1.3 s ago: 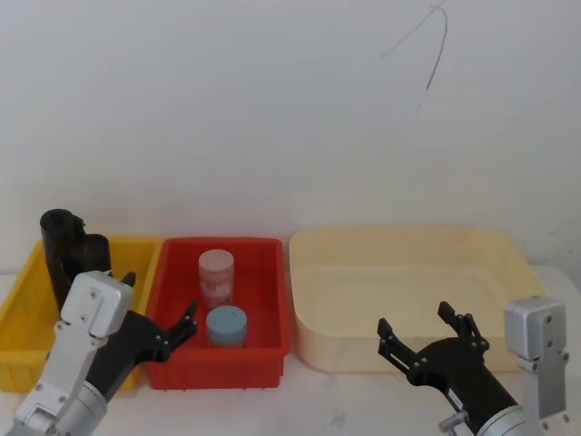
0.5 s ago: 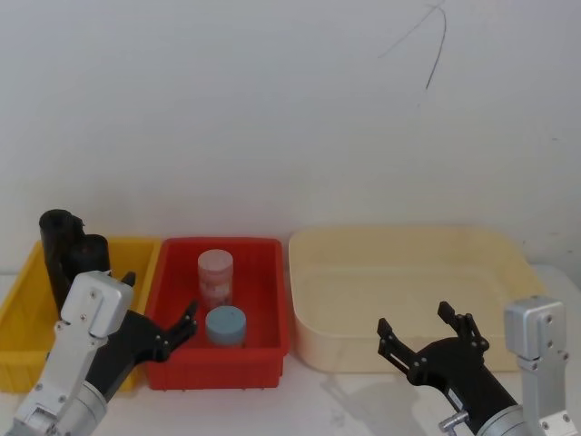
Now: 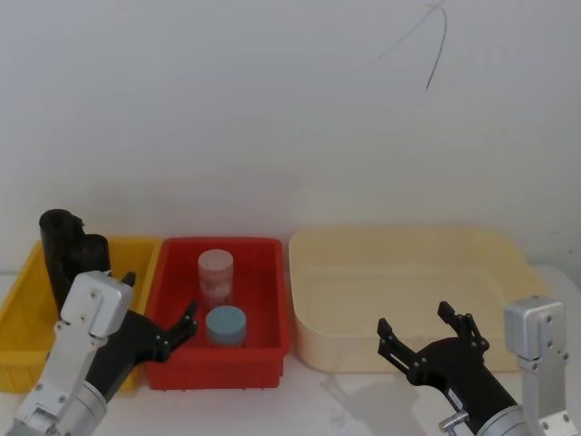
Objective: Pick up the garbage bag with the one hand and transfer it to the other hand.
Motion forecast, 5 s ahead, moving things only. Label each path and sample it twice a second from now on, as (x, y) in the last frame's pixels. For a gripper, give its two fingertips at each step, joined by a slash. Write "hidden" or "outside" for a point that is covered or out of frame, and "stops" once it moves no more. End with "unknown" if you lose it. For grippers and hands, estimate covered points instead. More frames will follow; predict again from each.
black garbage bag roll: (94, 292) (94, 292) (94, 292) (94, 292) (94, 292) (94, 292) (94, 292) (93, 274) (92, 256) (111, 243) (158, 238)
robot's left gripper: (139, 274)/(197, 304) (123, 280)/(184, 308) (61, 292)/(125, 315) (34, 293)/(97, 312) (48, 285)/(108, 301) (64, 268)/(122, 286) (75, 253)/(131, 272) (89, 252)/(124, 264) (90, 237)/(119, 247) (99, 183)/(128, 195) (158, 174)/(185, 187)
robot's right gripper: (381, 321)/(439, 303) (381, 321)/(439, 303) (381, 321)/(439, 303) (381, 321)/(439, 303) (381, 321)/(439, 303) (381, 321)/(439, 303) (381, 321)/(439, 303) (381, 321)/(439, 303) (381, 321)/(439, 303) (381, 319)/(439, 302) (360, 294)/(415, 273)

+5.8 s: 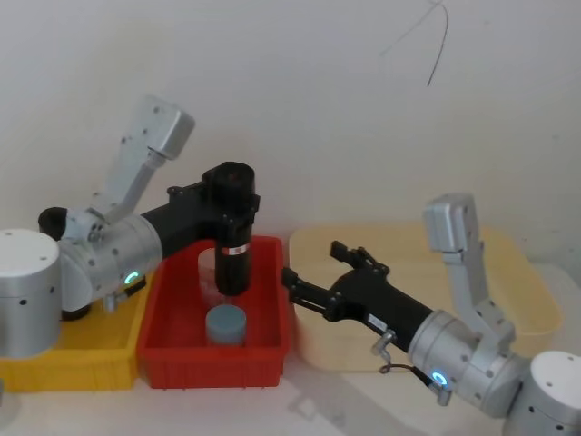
black garbage bag roll: (233, 229) (257, 231) (261, 231) (266, 232) (265, 226) (265, 226) (263, 228) (262, 230) stops
robot's left gripper: (232, 186)/(257, 200) (256, 188)/(281, 202) (264, 189)/(289, 203) stops
robot's right gripper: (285, 270)/(333, 244) (263, 270)/(310, 245) (275, 265)/(323, 250) (275, 264)/(322, 255) (274, 250)/(321, 244) (273, 243)/(320, 237) (272, 252)/(319, 244) (269, 266)/(316, 254) (256, 276)/(304, 259) (240, 267)/(289, 248) (224, 266)/(273, 246)

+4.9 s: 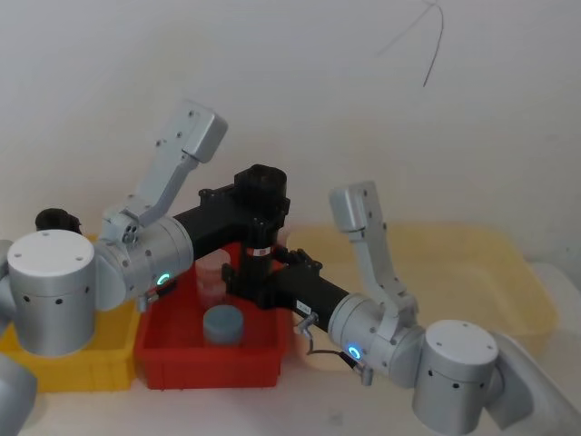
black garbage bag roll: (260, 231) (257, 233) (253, 234) (253, 233) (271, 221) (313, 206) (359, 208) (361, 250) (366, 286) (392, 299) (397, 302)
robot's left gripper: (267, 189)/(292, 203) (267, 189)/(292, 203) (267, 189)/(292, 203) (267, 188)/(293, 204) (255, 182)/(302, 209) (243, 170)/(294, 195) (221, 171)/(274, 190) (180, 185)/(235, 199) (158, 194)/(214, 206) (151, 198)/(207, 209) (149, 198)/(205, 209)
robot's right gripper: (227, 267)/(276, 247) (214, 262)/(263, 242) (215, 257)/(253, 242) (219, 254)/(246, 243) (234, 241)/(261, 232) (289, 210)/(317, 205) (339, 215)/(367, 211) (342, 228)/(377, 220) (337, 222)/(388, 210) (325, 205)/(376, 187) (282, 233)/(330, 205)

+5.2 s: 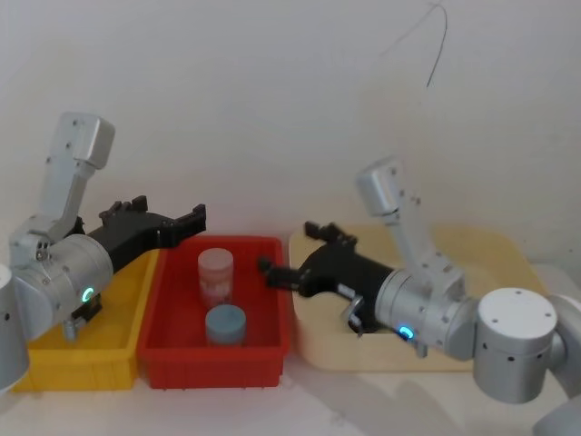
toothpick jar with blue lid: (226, 332) (226, 332) (226, 332) (226, 332) (226, 332) (226, 332) (226, 332) (227, 331) (229, 314) (232, 293) (240, 276)
robot's right gripper: (259, 257)/(304, 224) (200, 317)/(240, 275) (170, 341)/(208, 297) (168, 337)/(204, 291) (181, 330)/(216, 284) (193, 324)/(227, 281) (203, 327)/(236, 285) (213, 334)/(245, 293) (216, 331)/(239, 304) (212, 319)/(235, 295) (231, 253)/(259, 235)

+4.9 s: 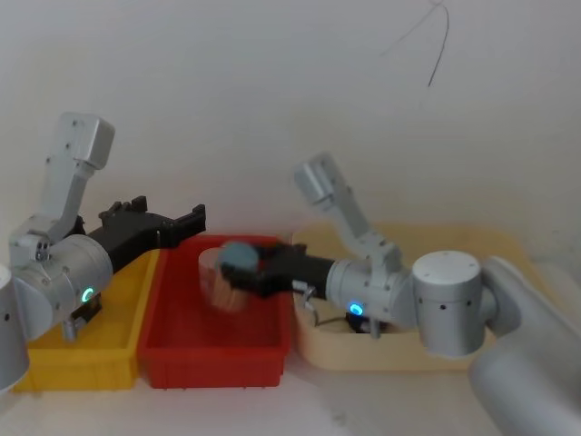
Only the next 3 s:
toothpick jar with blue lid: (234, 276) (263, 274) (292, 272) (321, 271) stops
robot's right gripper: (222, 268)/(249, 249) (280, 212)/(310, 200) (348, 190)/(379, 187) (371, 195)/(419, 193) (350, 207)/(397, 197) (303, 231)/(348, 208) (240, 274)/(282, 234)

